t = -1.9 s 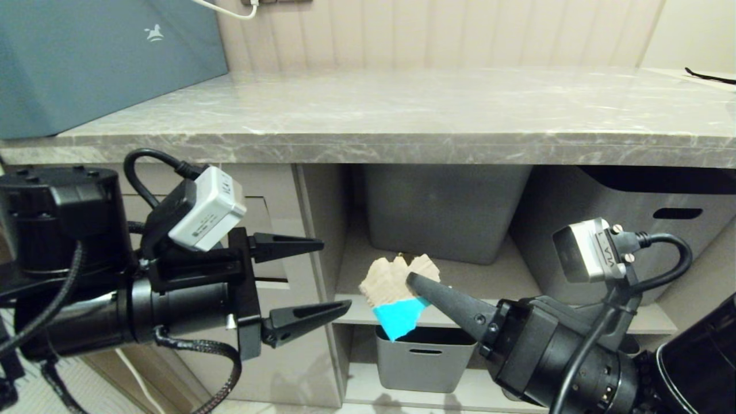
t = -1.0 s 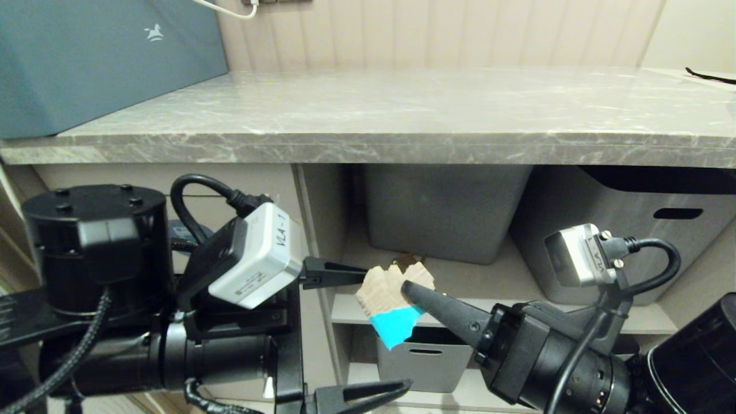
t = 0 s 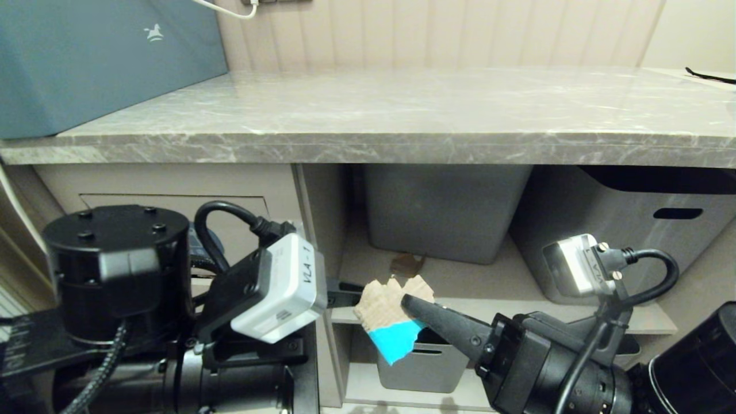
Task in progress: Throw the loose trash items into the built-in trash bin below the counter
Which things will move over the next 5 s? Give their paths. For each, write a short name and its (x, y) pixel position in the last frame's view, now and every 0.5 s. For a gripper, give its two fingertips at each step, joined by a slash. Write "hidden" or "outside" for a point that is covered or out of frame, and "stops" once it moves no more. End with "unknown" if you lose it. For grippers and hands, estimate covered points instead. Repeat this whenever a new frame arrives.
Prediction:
flat cardboard scrap with blue tape: (393, 316) (385, 344) (384, 346) (359, 331) (334, 316) (293, 294) (208, 282) (161, 300) (130, 313) stops
robot's left gripper: (394, 289)/(435, 411) (391, 302)/outside (403, 330)/(419, 382) (421, 366)/(422, 369) (397, 366)/(398, 369) (320, 296)/(321, 298) (246, 282)/(248, 284) (196, 308)/(198, 309) (175, 303)/(176, 304) (173, 300)/(174, 301) (170, 298)/(171, 299)
robot's right gripper: (397, 305)/(398, 305) (388, 335)/(388, 334) (388, 335)/(389, 334) (388, 335)/(389, 334) (399, 323)/(411, 311) (546, 262)/(538, 279) (676, 242)/(674, 244) (729, 284)/(730, 285) outside outside outside

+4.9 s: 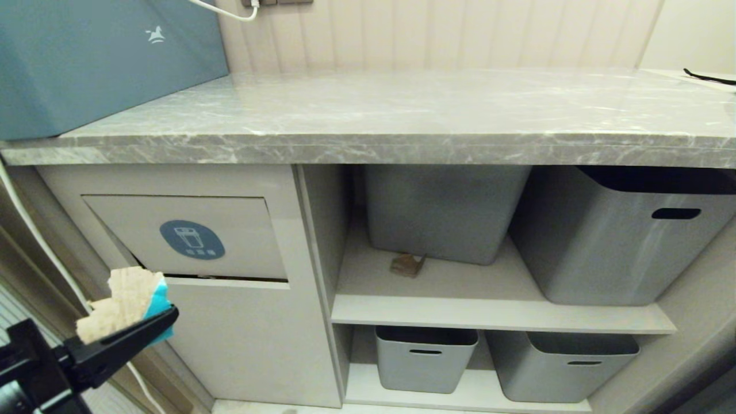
flat cardboard scrap with blue tape: (128, 309) (120, 315) (112, 321) (93, 324) (89, 309) (106, 287) (140, 273) (155, 253) (166, 243) hidden hidden
trash bin flap with blue label: (187, 237) (187, 237) (187, 237) (187, 237) (187, 237) (187, 237) (187, 237) (187, 237) (192, 226) (194, 222) (194, 220)
robot's left gripper: (171, 298)/(172, 299) (171, 301)/(173, 302) (152, 305)/(154, 306) (125, 306)/(127, 306) (107, 298)/(109, 297) (135, 288)/(137, 288) (165, 272)/(166, 272) (171, 252)/(173, 251) (186, 236)/(188, 236) (179, 239)/(200, 235) (172, 238)/(210, 232)

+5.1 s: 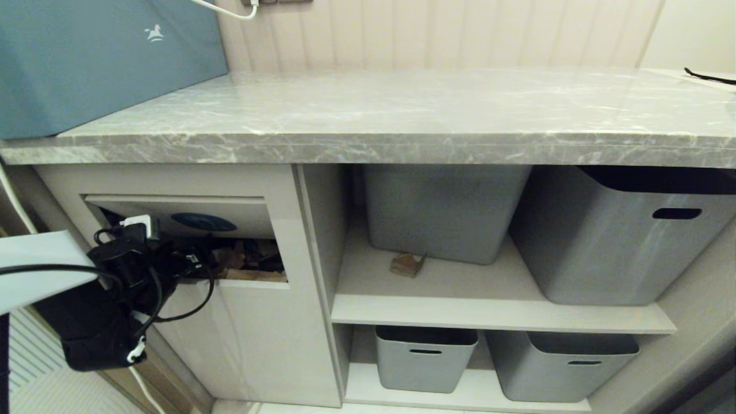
trash bin flap with blue label: (194, 220) (191, 228) (187, 237) (187, 237) (187, 237) (187, 237) (189, 236) (195, 231) stops
robot's left gripper: (172, 239)/(211, 232) (160, 249)/(208, 240) (101, 265)/(169, 252) (9, 294)/(95, 278) (4, 349)/(89, 347) outside outside outside outside outside outside

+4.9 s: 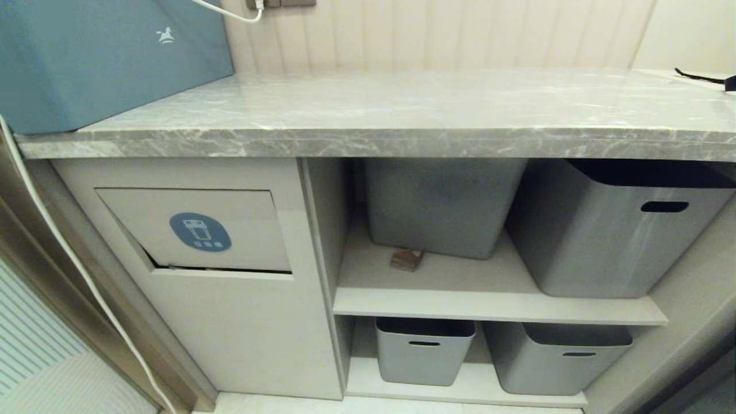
crumpled cardboard scrap with blue tape: (406, 260) (402, 260) (350, 263) stops
trash bin flap with blue label: (197, 230) (189, 232) (102, 260) (91, 266) stops
robot's left gripper: outside outside outside outside outside outside outside (162, 375)/(163, 377) (251, 406)/(252, 409) outside (270, 410)/outside

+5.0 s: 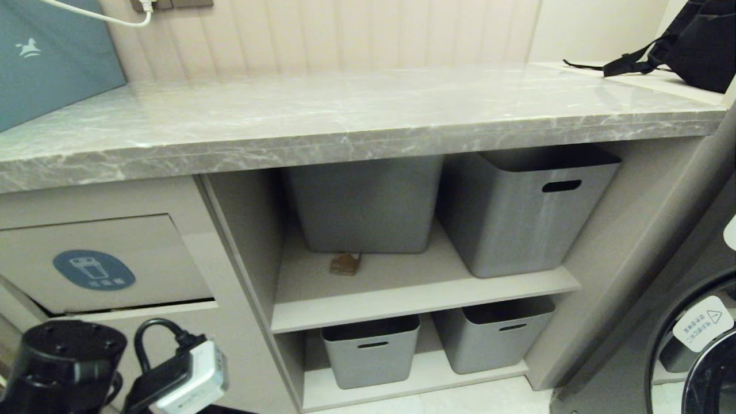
robot's left gripper: (270, 410)/outside (301, 391)/outside (328, 376)/outside (335, 321)/(382, 351) (355, 278)/(405, 280) (352, 268)/(399, 266) (342, 257)/(385, 258) (336, 252)/(377, 252) (336, 255)/(377, 256) (348, 257)/(367, 257) (357, 253)/(358, 253)

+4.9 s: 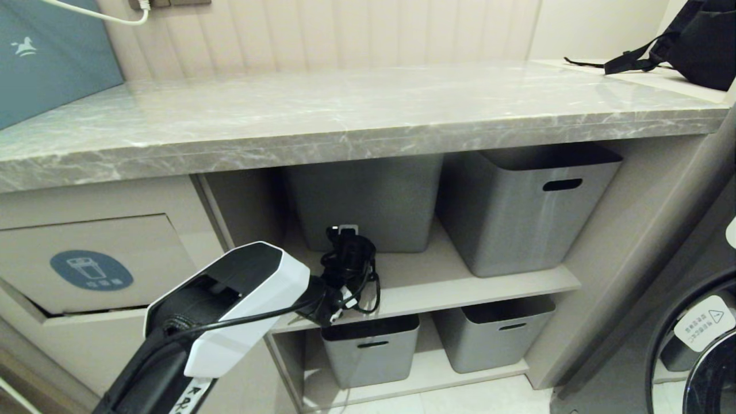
crumpled cardboard scrap with blue tape: hidden hidden (322, 299) (297, 329) (240, 318) (166, 305) (101, 314) (83, 334) (80, 343) (81, 347) (105, 325)
trash bin flap with blue label: (91, 266) (91, 266) (91, 266) (91, 266) (91, 266) (91, 266) (91, 266) (91, 266) (91, 266) (175, 239) (244, 221)
robot's left gripper: (357, 254)/(358, 254) (351, 269)/(352, 269) (328, 297)/(329, 297) (294, 336)/(296, 336) (250, 304)/(252, 304) (151, 300)/(153, 300) (95, 314)/(97, 314) (79, 337)/(81, 336) (76, 348)/(78, 347) (77, 350)/(79, 350) (102, 335)/(104, 335)

